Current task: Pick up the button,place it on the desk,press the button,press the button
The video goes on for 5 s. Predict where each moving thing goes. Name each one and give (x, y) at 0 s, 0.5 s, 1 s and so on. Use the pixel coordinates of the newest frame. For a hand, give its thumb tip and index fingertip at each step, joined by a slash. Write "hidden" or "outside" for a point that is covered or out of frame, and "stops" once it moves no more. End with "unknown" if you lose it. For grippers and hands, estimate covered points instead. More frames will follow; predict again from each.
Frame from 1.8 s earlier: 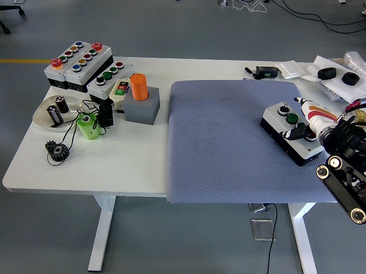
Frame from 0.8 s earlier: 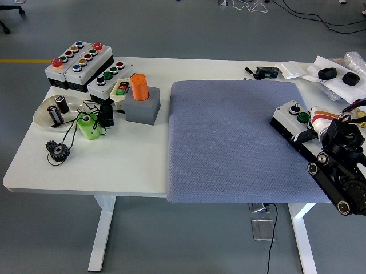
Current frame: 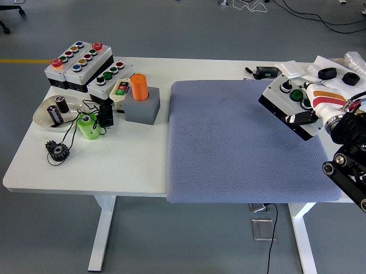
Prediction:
white and black four-button control box: (292, 107) (247, 132) (240, 150) (245, 151) (250, 155) (252, 157) (250, 157) stops
white five-fingered robot hand: (281, 119)/(299, 87) (244, 150)/(235, 110) (238, 166)/(225, 130) (242, 167)/(230, 131) (248, 171)/(236, 136) (248, 173)/(236, 137) (246, 172)/(232, 136) (249, 165)/(233, 127) (260, 154)/(247, 115) (275, 151)/(268, 118) (276, 162)/(273, 138)

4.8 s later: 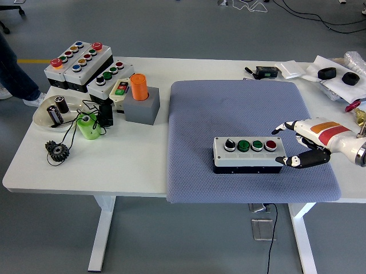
white five-fingered robot hand: (276, 159)/(272, 133) (276, 166)/(274, 143) (274, 167)/(271, 144) (264, 159)/(261, 137) (258, 162)/(255, 141) (258, 164)/(257, 141) (276, 124)/(276, 105) (338, 67)/(342, 55) outside outside outside

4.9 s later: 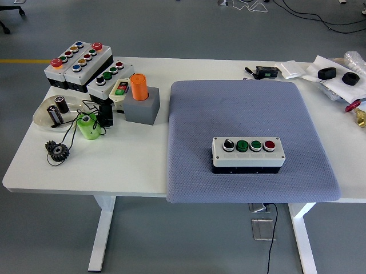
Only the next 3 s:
white five-fingered robot hand: outside outside outside outside (365, 117)/(361, 99) (365, 123)/(347, 103) (365, 123)/(347, 103)

